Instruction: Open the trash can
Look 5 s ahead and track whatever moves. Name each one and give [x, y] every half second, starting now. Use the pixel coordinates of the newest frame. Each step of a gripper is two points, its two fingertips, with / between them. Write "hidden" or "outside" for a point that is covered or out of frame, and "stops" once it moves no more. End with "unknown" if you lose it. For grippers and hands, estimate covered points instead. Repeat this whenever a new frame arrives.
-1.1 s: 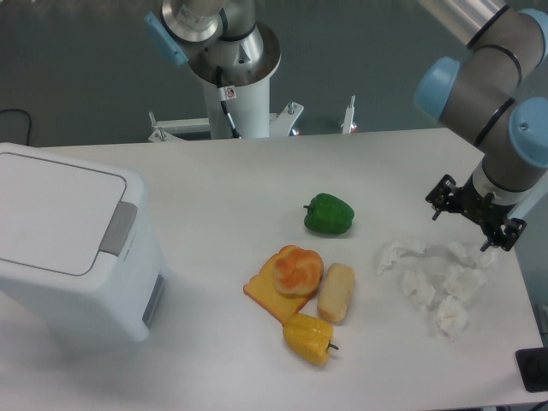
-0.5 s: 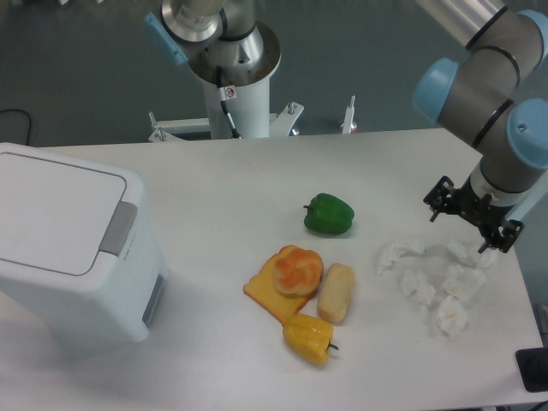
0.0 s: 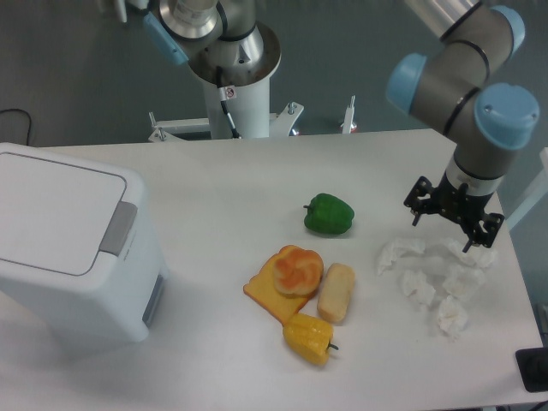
white trash can lid: [53, 212] [53, 212] [53, 212] [53, 212] [53, 212] [53, 212] [53, 212] [53, 212] [53, 212] [53, 212] [41, 199]
gripper: [462, 247]/[417, 222] [444, 247]/[390, 230] [403, 257]/[347, 244] [357, 256]/[299, 248] [307, 250]/[249, 243] [262, 251]/[200, 244] [217, 249]/[152, 242] [197, 248]/[132, 240] [187, 243]/[123, 234] stops

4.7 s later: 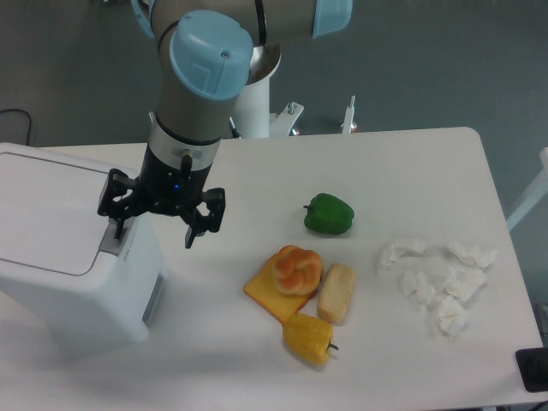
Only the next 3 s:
white trash can lid: [53, 212] [35, 193] [17, 174] [3, 158] stops
gripper: [185, 243]/[121, 234] [187, 243]/[123, 235] [190, 244]/[126, 236] [192, 243]/[129, 235] [241, 244]/[179, 236] [326, 245]/[268, 232] [387, 240]/[335, 219]

